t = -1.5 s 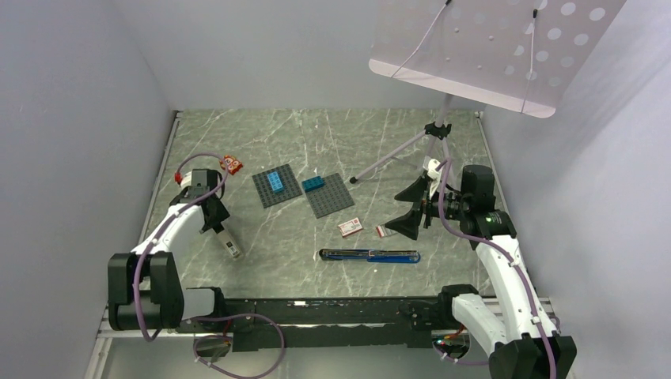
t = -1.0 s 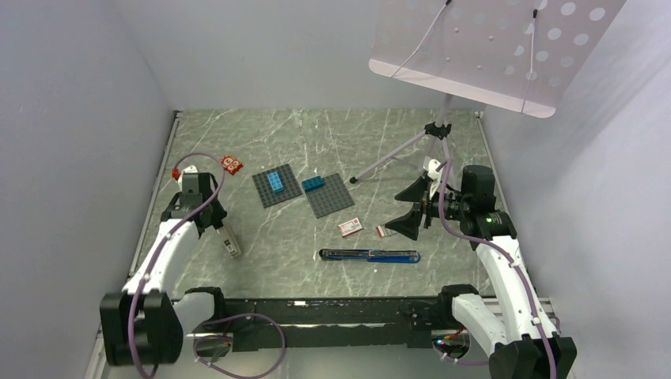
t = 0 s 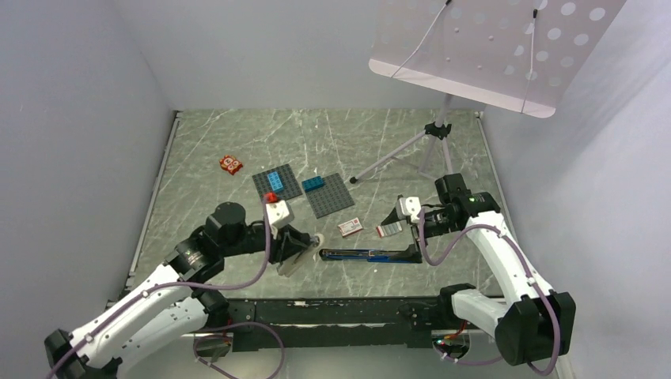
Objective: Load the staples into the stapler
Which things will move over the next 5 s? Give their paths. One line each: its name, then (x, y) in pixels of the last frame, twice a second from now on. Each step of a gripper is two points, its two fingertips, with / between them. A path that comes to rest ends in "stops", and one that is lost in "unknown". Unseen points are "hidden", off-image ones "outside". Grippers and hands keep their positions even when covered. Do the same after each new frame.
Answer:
beige stapler: (300, 254) (317, 260) (335, 265) (343, 262) (347, 259) (345, 260) (342, 261) (338, 263) (331, 274) (324, 287) (327, 266)
robot's left gripper: (304, 237)/(308, 245) (330, 257)/(332, 267) (345, 258)/(347, 268) (354, 251)/(356, 260) (354, 249)/(356, 258) (349, 248)/(351, 258) (317, 256)/(320, 264) (301, 255)/(307, 260) (288, 253)/(295, 254) (276, 254)/(280, 254) (267, 241)/(275, 240)
robot's right gripper: (388, 258)/(381, 225) (384, 266)/(375, 233) (371, 271)/(361, 239) (366, 272)/(357, 246) (363, 268)/(357, 250) (364, 264)/(360, 251) (385, 267)/(382, 255) (391, 268)/(387, 256) (385, 265)/(382, 252) (385, 290)/(380, 278) (376, 277)/(376, 265)

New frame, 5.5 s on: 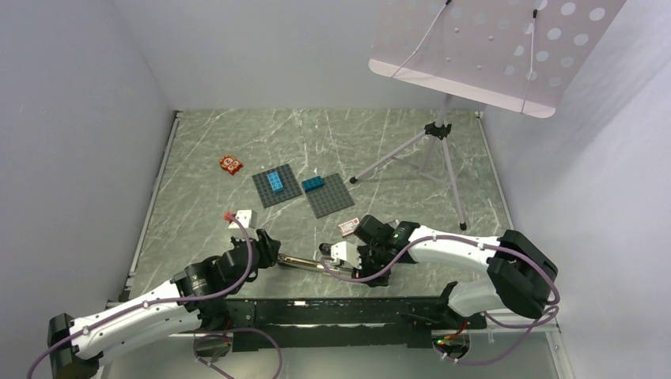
robot's left gripper: (268, 241)/(279, 241) (273, 239)/(293, 243) (288, 238)/(310, 247) (296, 201)/(316, 208) (287, 188)/(309, 203) (274, 185)/(297, 201) (268, 182)/(292, 198) (267, 182)/(291, 197) (253, 176)/(279, 188) stops
robot's right gripper: (370, 286)/(369, 271) (367, 281)/(365, 264) (388, 245)/(388, 226) (393, 217)/(397, 210) (391, 224)/(394, 220) (389, 223)/(391, 221) (391, 225)/(393, 223) (391, 227)/(393, 225) (385, 219)/(389, 214) stops

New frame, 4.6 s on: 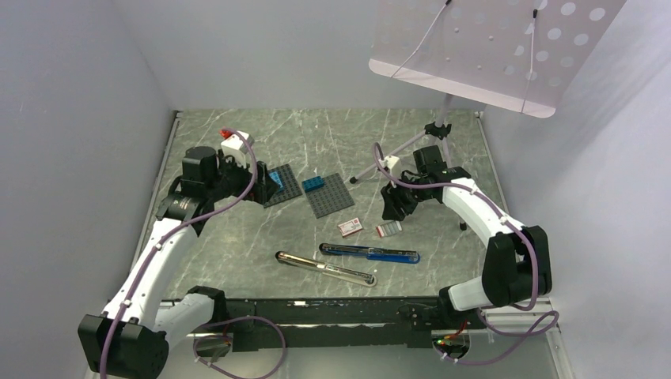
robot's left gripper: (254, 176)/(279, 186) (257, 177)/(281, 187) (259, 178)/(283, 188) (260, 178)/(283, 188) (261, 178)/(284, 189) (286, 186)/(302, 193) (351, 217)/(363, 214) (374, 211)/(381, 207) (381, 217)/(387, 214) (386, 219)/(388, 217) (388, 219)/(388, 219)
robot's right gripper: (383, 217)/(389, 208) (390, 218)/(393, 215) (391, 225)/(393, 223) (391, 229)/(393, 227) (392, 225)/(392, 225) (390, 221)/(390, 221) stops

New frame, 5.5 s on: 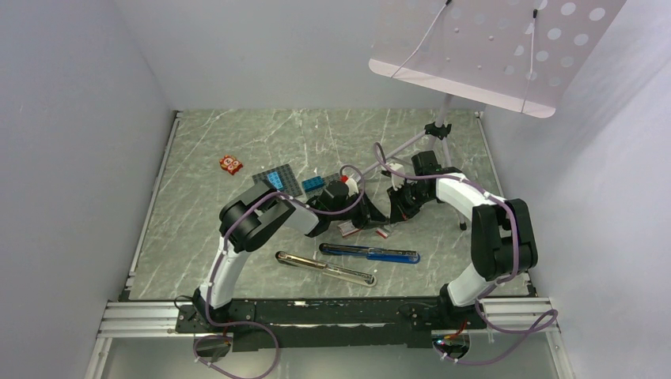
silver staple strip: (390, 223) (389, 223) (380, 222) (362, 221) (355, 219) (347, 216) (345, 215) (344, 215) (345, 217) (347, 226) (345, 243)
robot's left gripper: (388, 222)/(389, 222) (387, 223)/(388, 222) (383, 217)/(384, 217) (357, 218)/(358, 219) (346, 214)/(346, 215) (342, 214)/(343, 214) (343, 214)/(344, 213) (344, 212)/(344, 212) (337, 212)/(347, 210) (305, 211)/(320, 236) (323, 227)/(328, 254)
robot's right gripper: (390, 221)/(390, 221) (390, 222)/(391, 221) (389, 214)/(392, 211) (379, 223)/(383, 203) (361, 233)/(360, 209) (348, 229)/(351, 203) (345, 221)/(349, 204) (344, 217)/(345, 212) (345, 217)/(345, 214) (346, 223)/(346, 221) (345, 245)/(344, 242)

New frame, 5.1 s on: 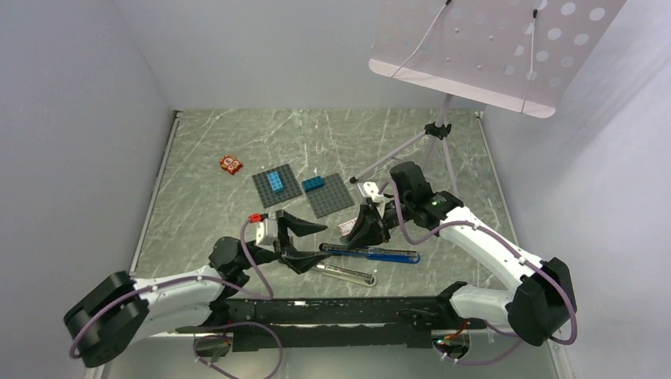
silver staple strip: (345, 246) (345, 245) (345, 245) (345, 244) (345, 243) (346, 241) (341, 242) (337, 244) (340, 250) (344, 260) (349, 264)
robot's left gripper: (327, 227)/(331, 252) (336, 225)/(338, 246) (339, 226)/(341, 246) (342, 231)/(343, 248) (343, 236)/(344, 246) (344, 240)/(344, 242) (335, 238)/(335, 240) (333, 245)/(333, 247) (341, 244)/(341, 245) (346, 256)/(347, 258) (351, 261)/(351, 262)
robot's right gripper: (346, 246)/(344, 243) (346, 248)/(345, 245) (346, 248)/(344, 245) (346, 248)/(344, 245) (345, 245)/(344, 242) (346, 247)/(343, 240) (352, 247)/(347, 228) (354, 245)/(350, 226) (377, 220)/(378, 202) (419, 196)/(428, 182) (429, 197)/(438, 184)

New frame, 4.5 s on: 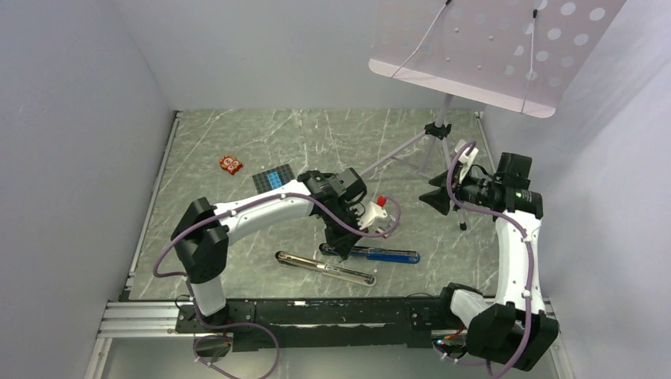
robot's left gripper: (346, 257)/(347, 258) (351, 261)/(351, 262) (352, 263)/(352, 265) (352, 269)/(352, 271) (356, 271)/(356, 272) stops
robot's right gripper: (420, 196)/(429, 182) (429, 197)/(439, 184) (435, 195)/(445, 184) stops

